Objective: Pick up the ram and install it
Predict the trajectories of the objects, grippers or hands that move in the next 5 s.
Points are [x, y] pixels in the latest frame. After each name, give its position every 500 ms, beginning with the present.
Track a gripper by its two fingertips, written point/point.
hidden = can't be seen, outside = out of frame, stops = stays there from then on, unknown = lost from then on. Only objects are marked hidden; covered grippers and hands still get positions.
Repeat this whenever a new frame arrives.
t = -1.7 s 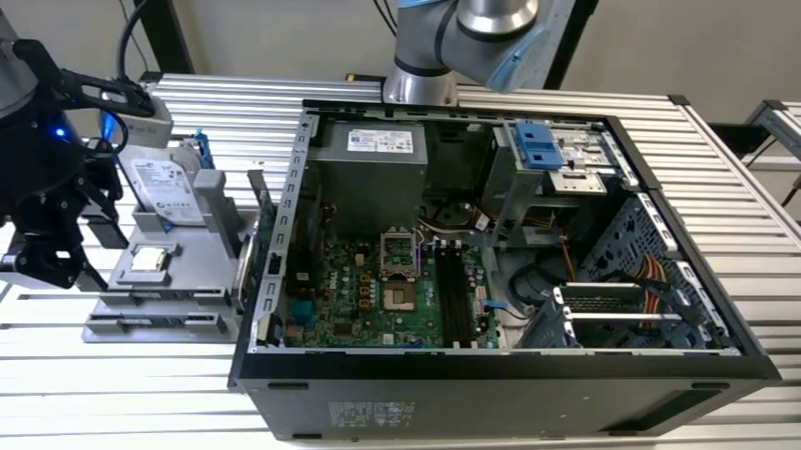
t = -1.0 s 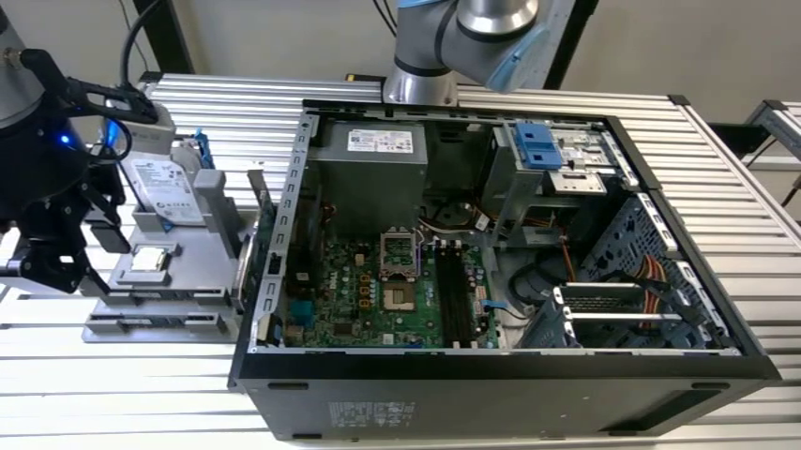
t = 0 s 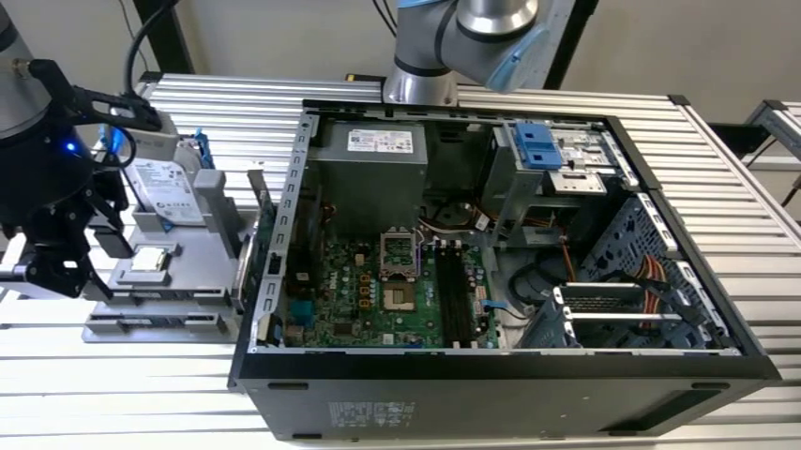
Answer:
gripper: [123, 233]/[84, 309] [124, 236]/[86, 312] [125, 239]/[87, 315] [126, 242]/[88, 317] [128, 245]/[89, 320] [129, 248]/[91, 322] [130, 250]/[92, 325] [131, 253]/[94, 327] [133, 255]/[95, 330] stops

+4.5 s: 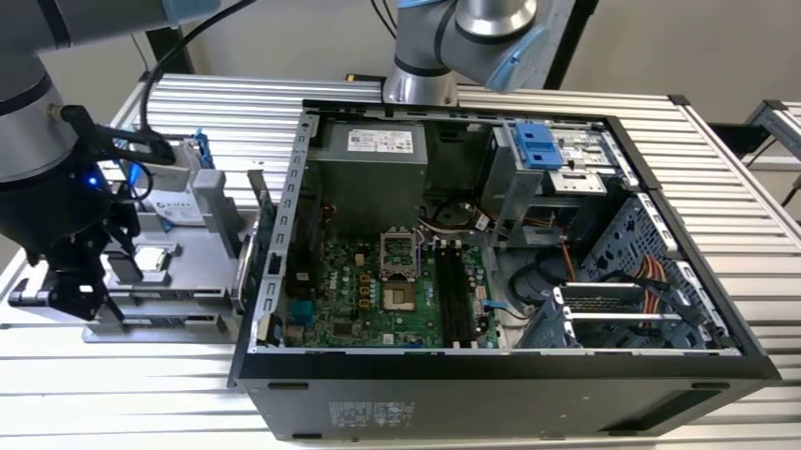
gripper: [134, 258]/[97, 332] [135, 261]/[98, 334] [136, 264]/[100, 337] [138, 265]/[102, 338] [141, 265]/[105, 336] [144, 263]/[109, 333] [146, 263]/[111, 332] [146, 263]/[111, 332] [146, 262]/[112, 331] stops

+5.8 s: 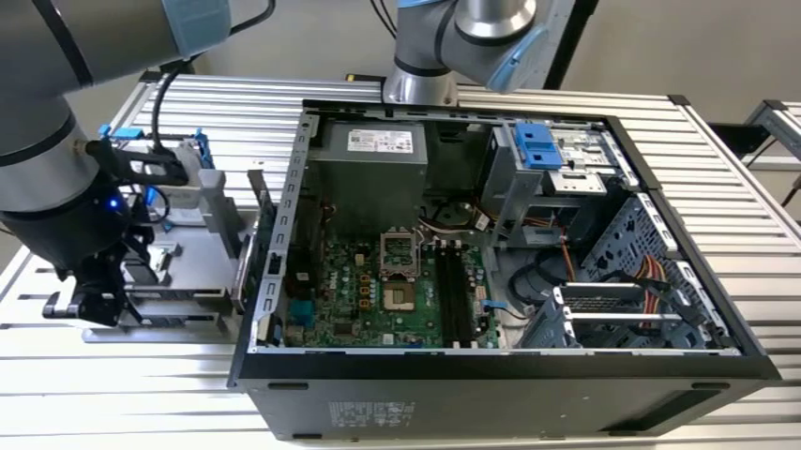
gripper: [148, 262]/[118, 335] [150, 265]/[120, 337] [152, 267]/[122, 338] [153, 268]/[123, 340] [154, 268]/[124, 339] [156, 268]/[126, 338] [157, 268]/[128, 338] [159, 270]/[130, 339] [160, 271]/[132, 340] stops

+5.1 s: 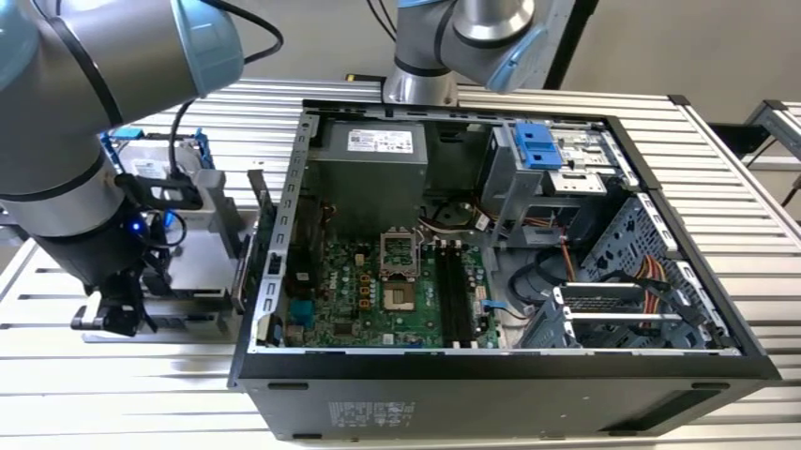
gripper: [163, 276]/[135, 344] [163, 277]/[136, 345] [164, 279]/[137, 347] [164, 282]/[137, 350] [164, 284]/[137, 352] [165, 285]/[138, 353] [165, 285]/[138, 353] [165, 285]/[138, 353] [165, 285]/[138, 353] [157, 323]/[157, 323] [157, 323]/[157, 323]

